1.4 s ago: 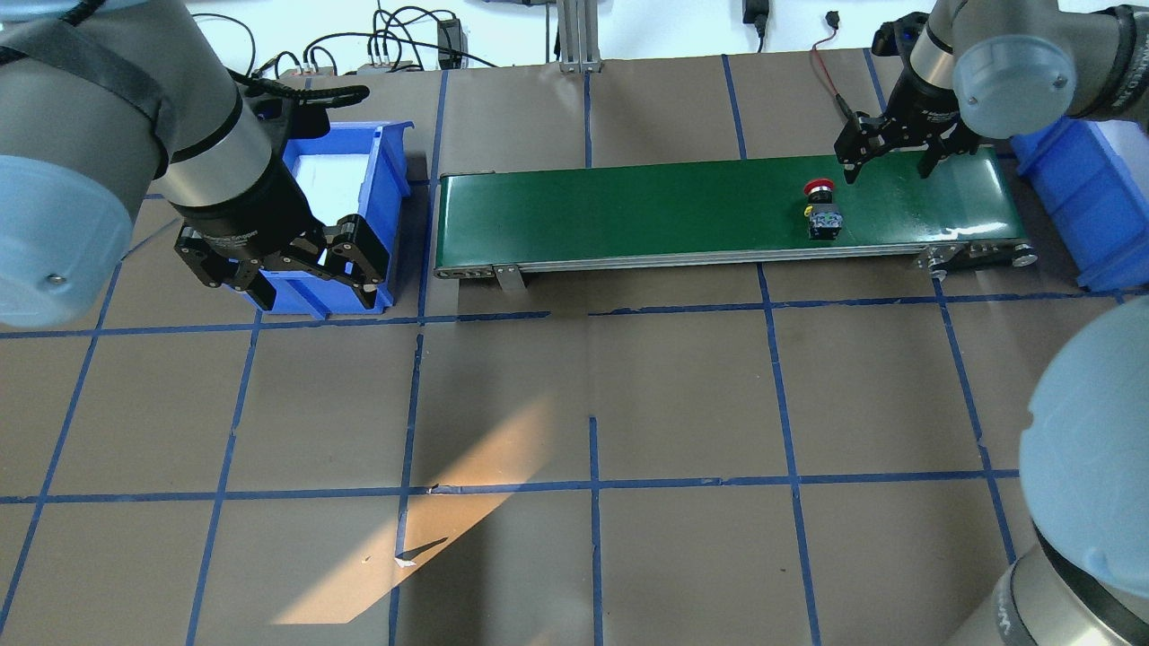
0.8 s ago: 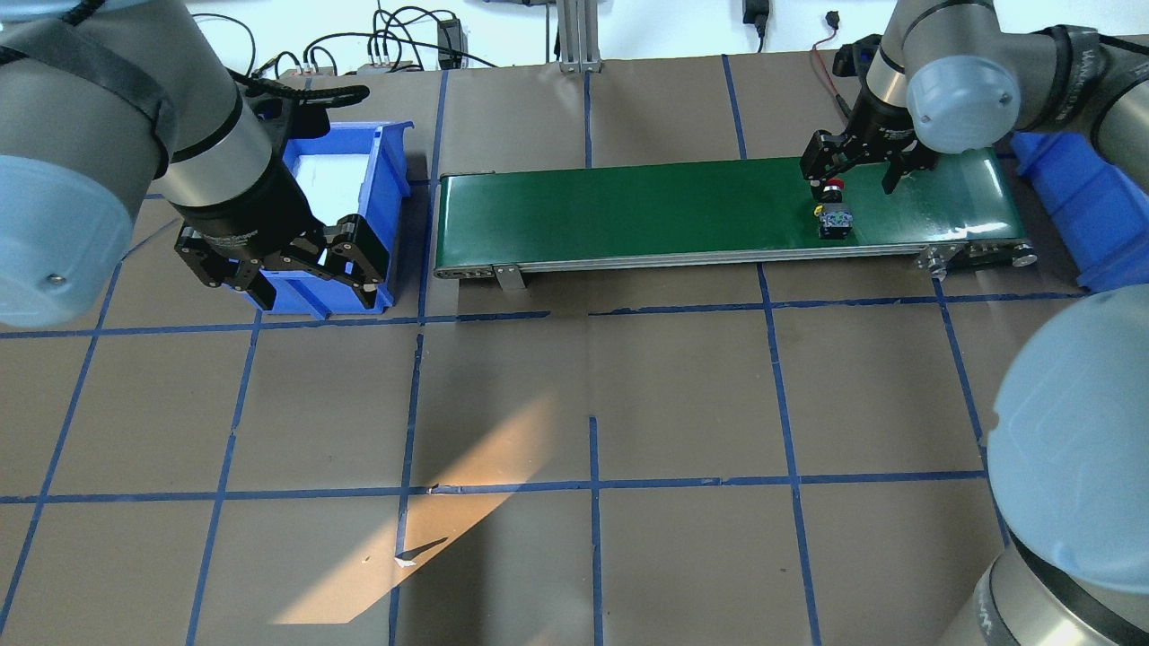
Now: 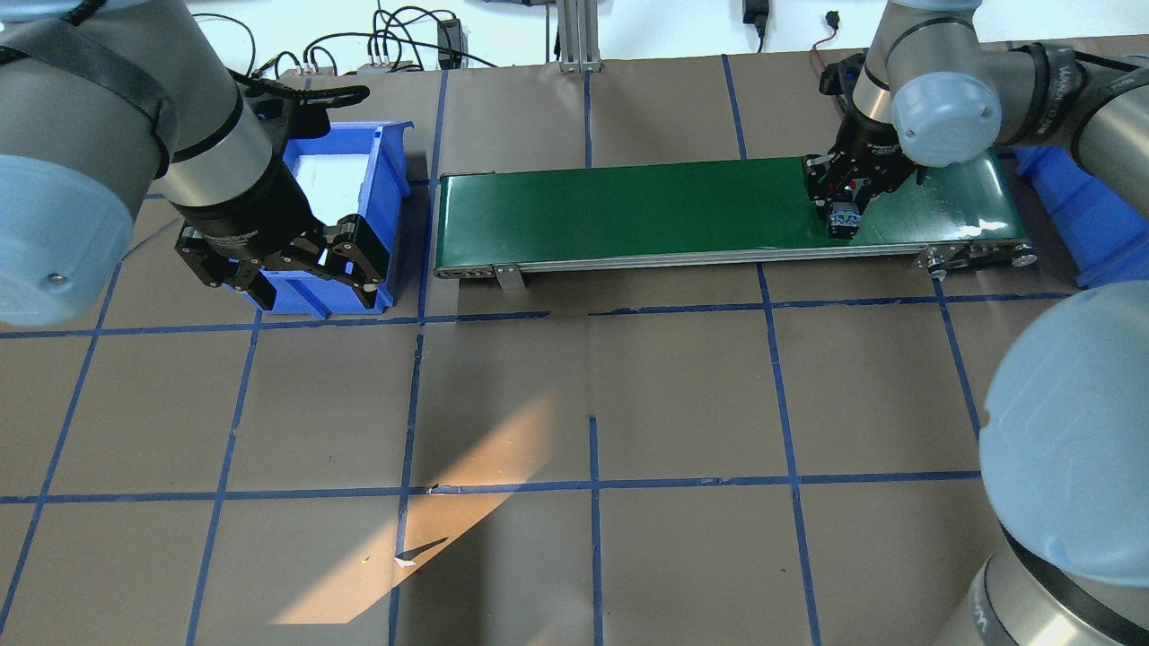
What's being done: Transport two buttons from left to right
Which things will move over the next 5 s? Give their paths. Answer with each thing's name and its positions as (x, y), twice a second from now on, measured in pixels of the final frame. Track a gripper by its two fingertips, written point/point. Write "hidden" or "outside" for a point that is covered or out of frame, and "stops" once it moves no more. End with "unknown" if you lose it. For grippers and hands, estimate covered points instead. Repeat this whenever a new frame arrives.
red-capped black push button: (840, 208) (907, 182) (986, 158) hidden hidden (1145, 176) hidden hidden hidden hidden hidden
robot's right gripper: (821, 212)/(861, 209) (886, 188)/(915, 184) (1021, 150)/(1050, 143) outside outside outside outside outside (1044, 145)/(1135, 130) (873, 156)/(966, 144) (832, 161)/(928, 161)

